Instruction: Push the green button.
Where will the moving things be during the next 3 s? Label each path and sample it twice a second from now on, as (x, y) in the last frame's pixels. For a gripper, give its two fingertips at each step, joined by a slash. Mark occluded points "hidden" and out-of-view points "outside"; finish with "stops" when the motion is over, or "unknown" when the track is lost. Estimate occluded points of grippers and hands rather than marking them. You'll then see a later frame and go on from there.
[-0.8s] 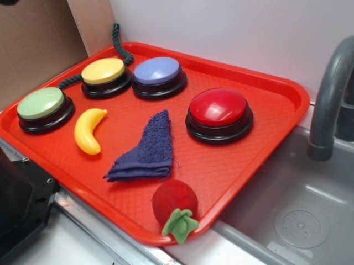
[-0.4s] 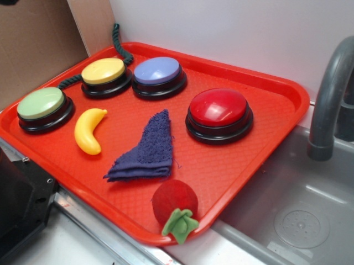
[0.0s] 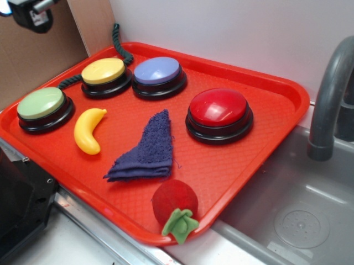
robot's right gripper: (11, 15)/(43, 25) (17, 59)/(54, 58) (23, 84)/(59, 86) (31, 93)/(65, 97) (29, 96)/(64, 98) (17, 100)/(53, 99) (41, 62)/(78, 69)

